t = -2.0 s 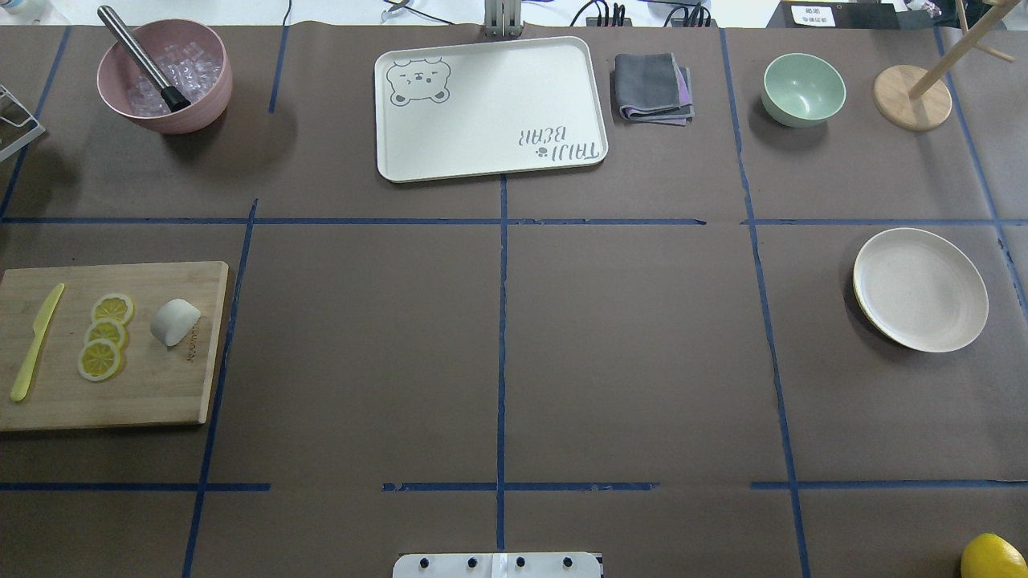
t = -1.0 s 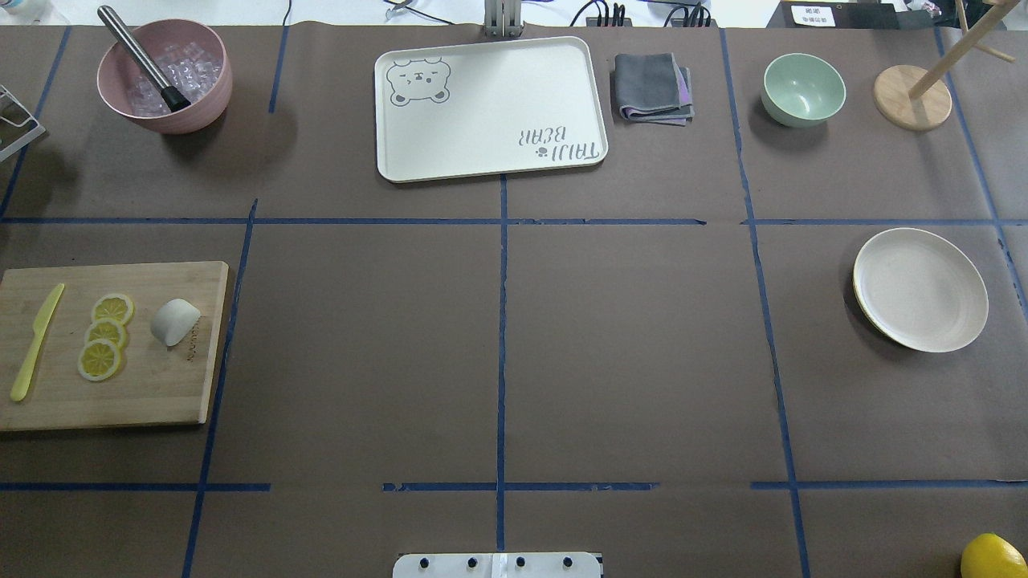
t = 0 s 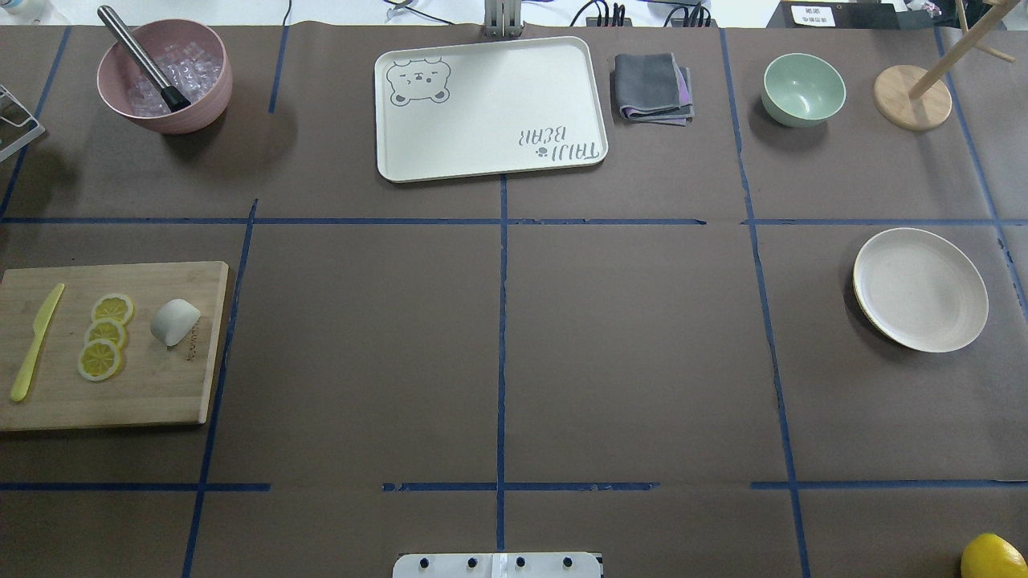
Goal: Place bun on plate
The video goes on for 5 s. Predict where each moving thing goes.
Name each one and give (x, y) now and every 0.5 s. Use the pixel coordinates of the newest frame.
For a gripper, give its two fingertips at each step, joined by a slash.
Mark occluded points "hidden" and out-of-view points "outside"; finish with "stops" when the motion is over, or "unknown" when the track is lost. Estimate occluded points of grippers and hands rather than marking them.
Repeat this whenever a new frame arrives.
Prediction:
round cream plate: (920, 289) (920, 289) (920, 289) (920, 289) (920, 289) (920, 289) (891, 278) (817, 245) (642, 230) (536, 277) (511, 296)
robot's right gripper: outside outside outside (979, 273)/outside (950, 286)/(1000, 292) (948, 287)/(990, 292) (946, 282)/(952, 283) (871, 243)/(873, 243) (689, 236)/(692, 237) (585, 284)/(587, 285) (574, 301)/(577, 301)

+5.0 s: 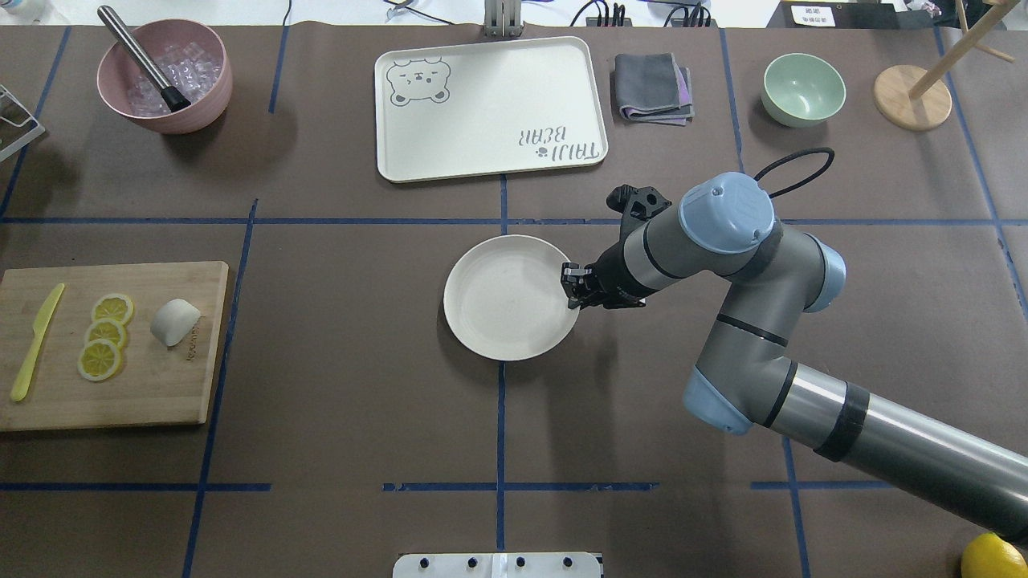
white bun: (175, 321) (175, 321) (175, 321) (175, 321) (175, 321) (175, 321) (175, 321) (175, 321) (176, 321) (186, 318) (252, 301)
robot's left gripper: outside outside outside outside/(27, 281) (116, 281)/(161, 309) (149, 305)/(193, 333) (154, 313)/(197, 341) (160, 316)/(197, 340) (163, 318)/(194, 339) (178, 321)/(194, 332) (242, 292)/(252, 297)
robot's right gripper: (574, 301)/(577, 302) (563, 284)/(594, 293) (699, 171)/(748, 202) (824, 162)/(871, 190) (835, 168)/(883, 195) stops

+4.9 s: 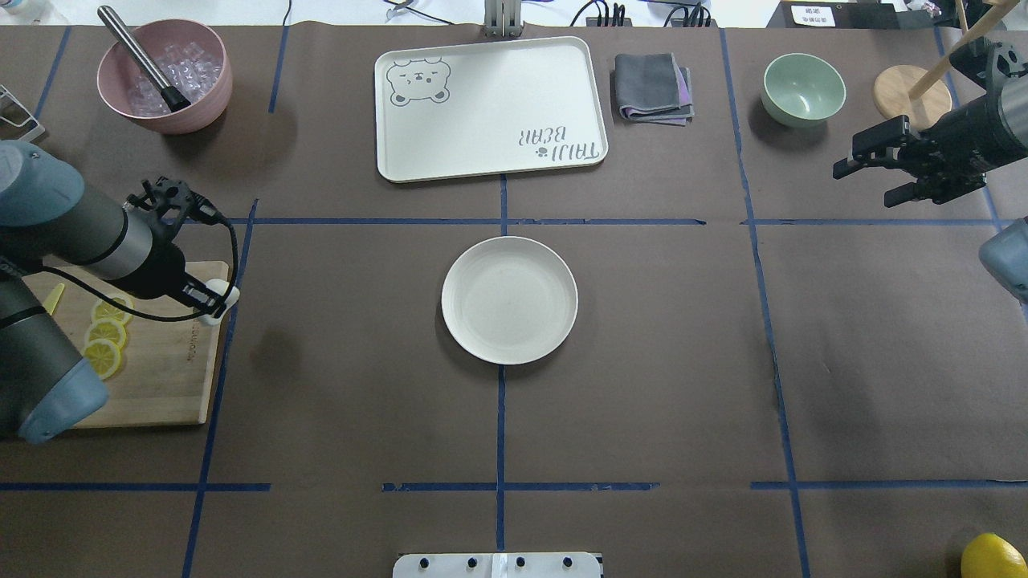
white bun: (217, 302) (366, 297) (496, 294) (499, 302) stops
robot's left gripper: (217, 305)/(225, 310) (360, 283)/(371, 285) (492, 297)/(503, 297) (500, 308)/(511, 308) (496, 313)/(511, 313) (480, 301)/(529, 303) (412, 255)/(477, 257) (197, 192)/(262, 210) outside/(0, 187) outside outside
robot's right gripper: (836, 175)/(883, 200) (854, 181)/(901, 206) (882, 188)/(930, 209) (883, 190)/(931, 211) (882, 188)/(930, 209) (880, 188)/(928, 209) (907, 176)/(955, 197) (1002, 176)/outside outside outside outside

